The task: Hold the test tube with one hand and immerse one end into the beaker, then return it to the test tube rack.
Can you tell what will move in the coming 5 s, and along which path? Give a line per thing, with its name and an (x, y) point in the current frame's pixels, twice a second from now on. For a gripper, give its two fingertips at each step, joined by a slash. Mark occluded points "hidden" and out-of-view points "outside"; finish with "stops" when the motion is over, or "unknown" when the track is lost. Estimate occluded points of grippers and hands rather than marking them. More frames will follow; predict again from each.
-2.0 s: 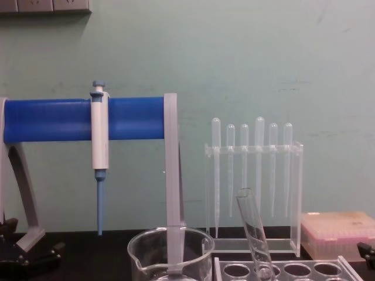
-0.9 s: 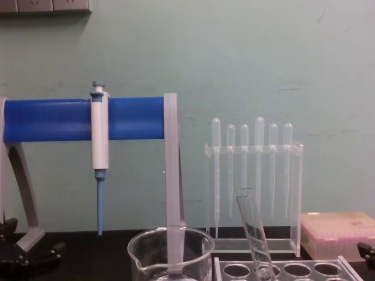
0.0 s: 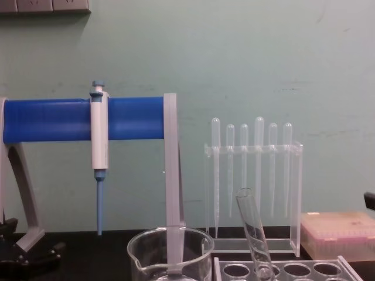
clear glass test tube: (261, 256) (261, 256) (261, 256) (261, 256) (261, 256) (261, 256) (260, 254) (259, 252) (261, 237) (269, 201) (273, 184)
robot's right gripper: (370, 201)/outside (346, 194)/(370, 163) (314, 219)/(323, 189) (286, 247)/(290, 214) (261, 253)/(265, 219) (246, 258)/(251, 222) (246, 252)/(250, 225) (249, 242)/(250, 231) (252, 239)/(253, 230) (262, 189)/(264, 181) (269, 151)/(272, 144)

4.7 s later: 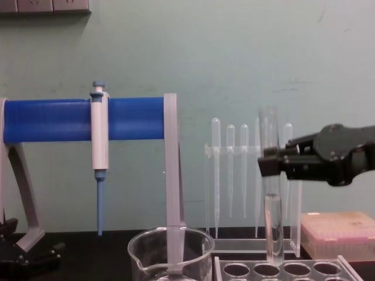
clear glass test tube: (272, 187) (274, 182) (277, 177) stops
robot's right gripper: (266, 167)/(268, 159) (272, 145)/(276, 139) (273, 156)/(277, 150) stops

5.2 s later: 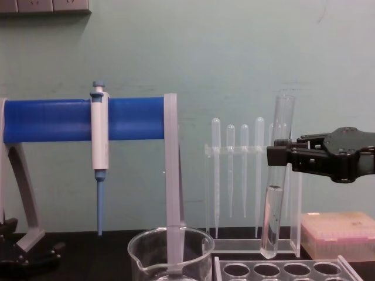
clear glass test tube: (277, 177) (277, 177) (277, 177) (277, 177) (277, 177) (277, 177) (264, 155) (229, 128) (188, 127) (180, 146) (180, 171)
robot's right gripper: (273, 157)/(277, 151) (273, 157)/(277, 151) (273, 157)/(277, 151) (273, 157)/(277, 151) (273, 157)/(277, 151) (273, 157)/(277, 151) (269, 144)/(273, 138) (223, 97)/(227, 93) (180, 108)/(184, 104) (175, 122)/(180, 118) (175, 148)/(179, 144)

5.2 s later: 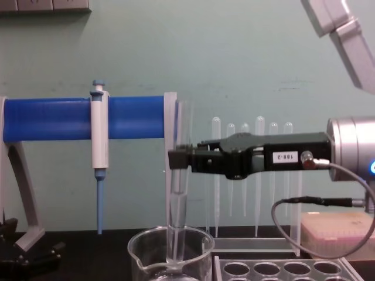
clear glass test tube: (179, 184) (178, 210) (178, 222) (179, 229) (178, 234) stops
robot's right gripper: (174, 160)/(179, 156) (172, 188)/(177, 182) (172, 202)/(176, 196) (172, 210)/(177, 204) (172, 217)/(176, 211) stops

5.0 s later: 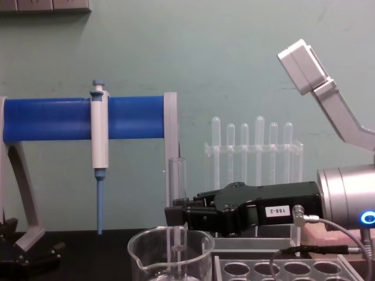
clear glass test tube: (178, 234) (178, 234) (178, 234) (178, 234) (178, 234) (178, 234) (178, 234) (178, 234) (177, 233) (180, 187) (198, 147)
robot's right gripper: (171, 217)/(176, 210) (171, 217)/(176, 210) (171, 217)/(176, 210) (171, 217)/(176, 210) (171, 217)/(176, 210) (171, 217)/(176, 210) (171, 217)/(176, 210) (171, 217)/(176, 210) (171, 217)/(176, 210) (174, 171)/(178, 166) (184, 112)/(188, 108)

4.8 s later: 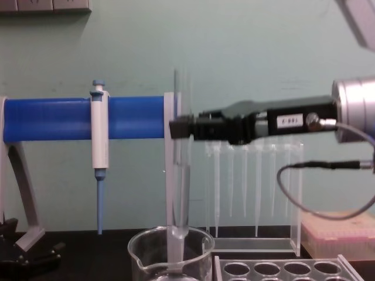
clear glass test tube: (182, 154) (222, 137) (262, 152) (286, 179) (284, 190) (278, 199) (277, 212) (276, 228) (274, 237) (274, 247) (269, 252)
robot's right gripper: (176, 131)/(181, 126) (211, 101)/(215, 97) (268, 135)/(271, 128) (282, 160)/(285, 154) (281, 169)/(285, 163) (274, 177)/(278, 171) (271, 194)/(275, 187) (269, 211)/(274, 205) (268, 223)/(273, 216) (267, 223)/(273, 214) (261, 229)/(276, 207)

